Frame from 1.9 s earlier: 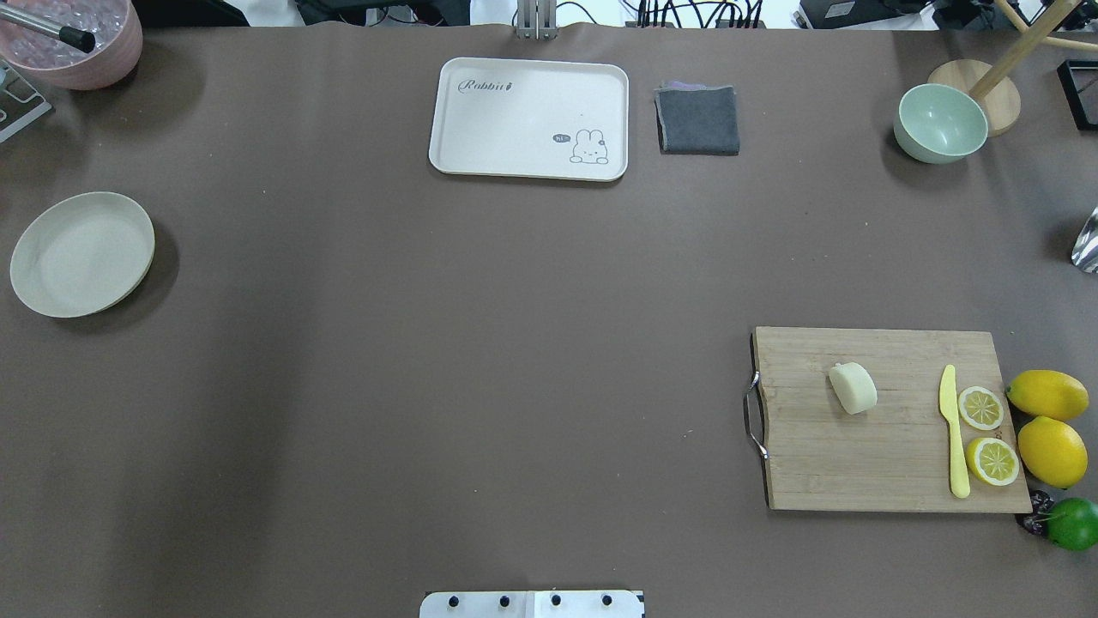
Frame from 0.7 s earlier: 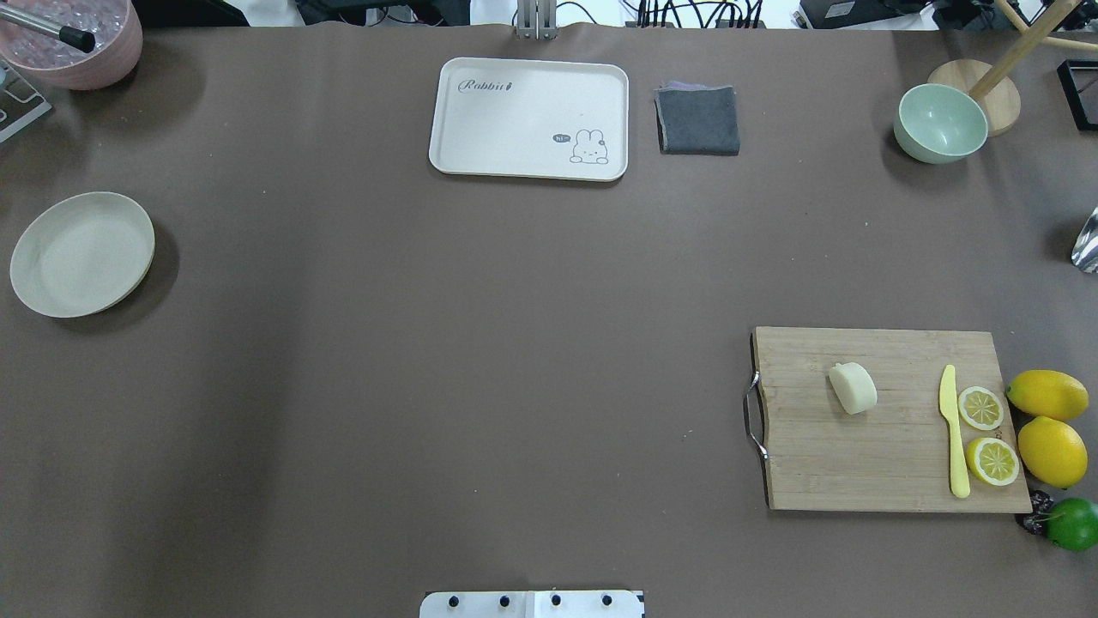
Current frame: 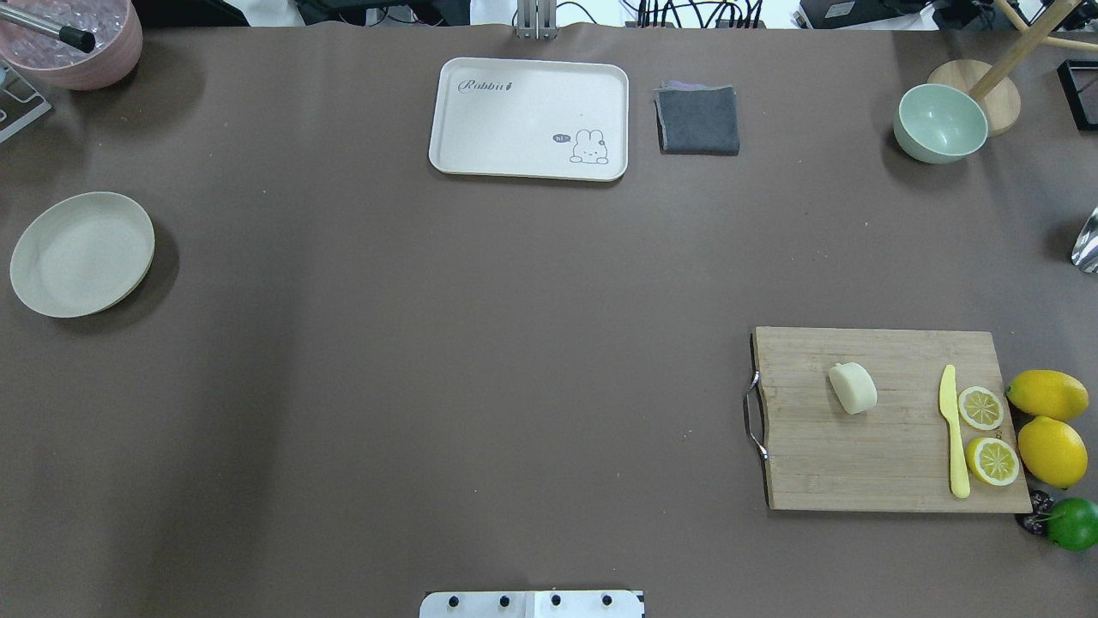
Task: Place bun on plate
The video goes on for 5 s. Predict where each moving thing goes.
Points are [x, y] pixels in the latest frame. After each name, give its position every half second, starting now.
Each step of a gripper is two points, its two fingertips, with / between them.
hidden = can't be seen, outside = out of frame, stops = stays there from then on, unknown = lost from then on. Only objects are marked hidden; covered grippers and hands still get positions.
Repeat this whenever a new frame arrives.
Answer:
round cream plate: [82, 254] [82, 254] [82, 254] [82, 254] [82, 254] [81, 255] [78, 257] [134, 237] [221, 208] [382, 242] [494, 281]
robot's left gripper: outside outside outside outside/[1, 237] outside/[49, 254] outside/[47, 263] [16, 269]/[29, 269] [49, 241]/[53, 241] [152, 221]/[155, 220] [315, 258]/[317, 257] [430, 301]/[433, 300]
robot's right gripper: outside outside outside outside outside outside outside outside outside [1045, 313]/[1092, 297] [910, 329]/[963, 315]

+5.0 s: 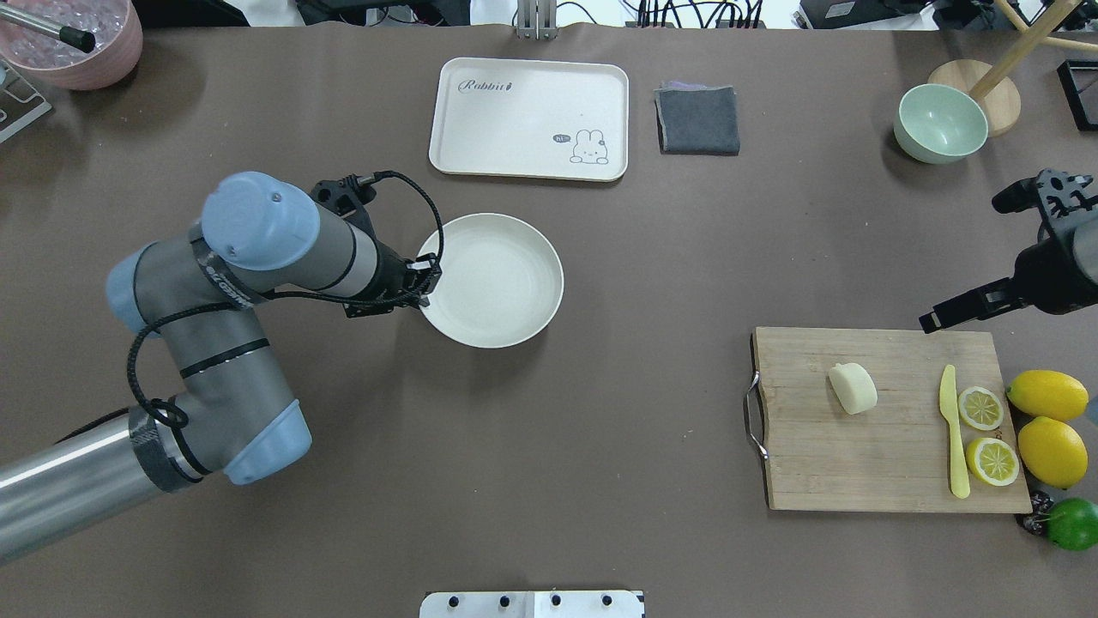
round cream plate: [491, 280] [524, 292] [538, 301] stops
small white bun: [853, 388] [853, 388] [853, 388] [853, 388] [824, 365] [779, 330] [661, 300] [575, 304] [540, 311] stops
robot's left gripper: [423, 298]/[425, 297] [465, 315]/[468, 314] [472, 317]/[476, 316] [455, 325]/[491, 308] [449, 325]/[492, 305] [402, 298]/[444, 280] [221, 254]/[268, 244] [121, 249]/[170, 245] [111, 251]/[163, 246] [111, 252]/[163, 247] [101, 244]/[154, 238]
robot's right gripper: [920, 326]/[972, 312] [855, 358]/[908, 343] [828, 396]/[880, 381] [831, 399]/[874, 387] [844, 391]/[860, 387] [775, 342]/[787, 338] [617, 286]/[631, 285] [538, 302]/[555, 301] [530, 316]/[549, 315] [526, 319]/[561, 318] [521, 296]/[582, 294]

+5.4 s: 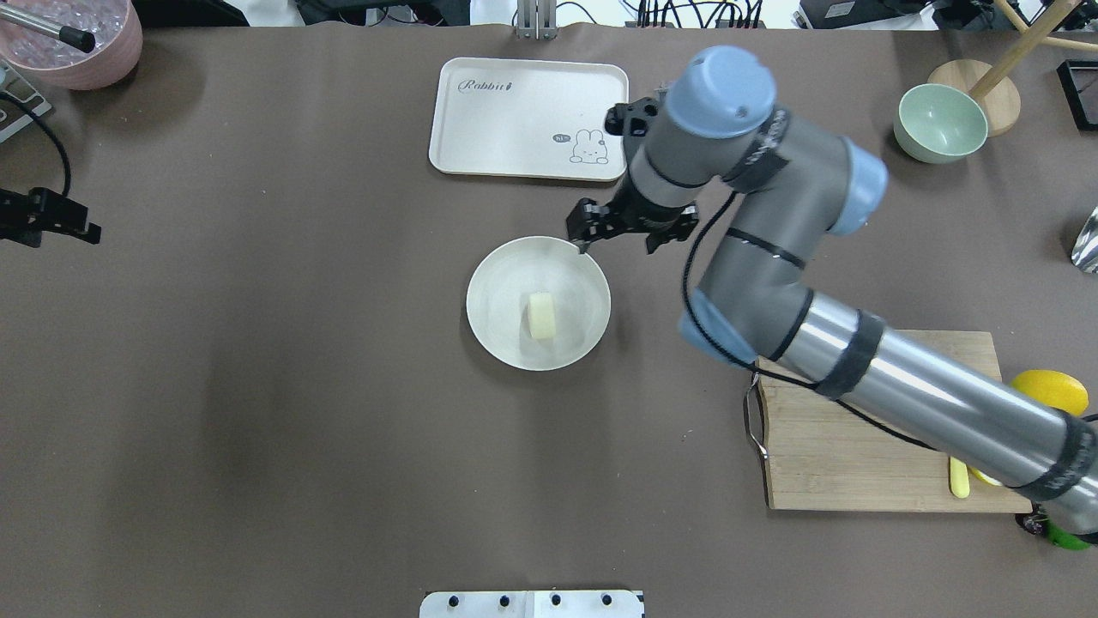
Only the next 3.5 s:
robot's left gripper: [42, 237]/[97, 234] outside outside outside outside outside outside outside
robot's right gripper: [588, 249]/[650, 248] [867, 236]/[922, 223] outside outside outside outside stops

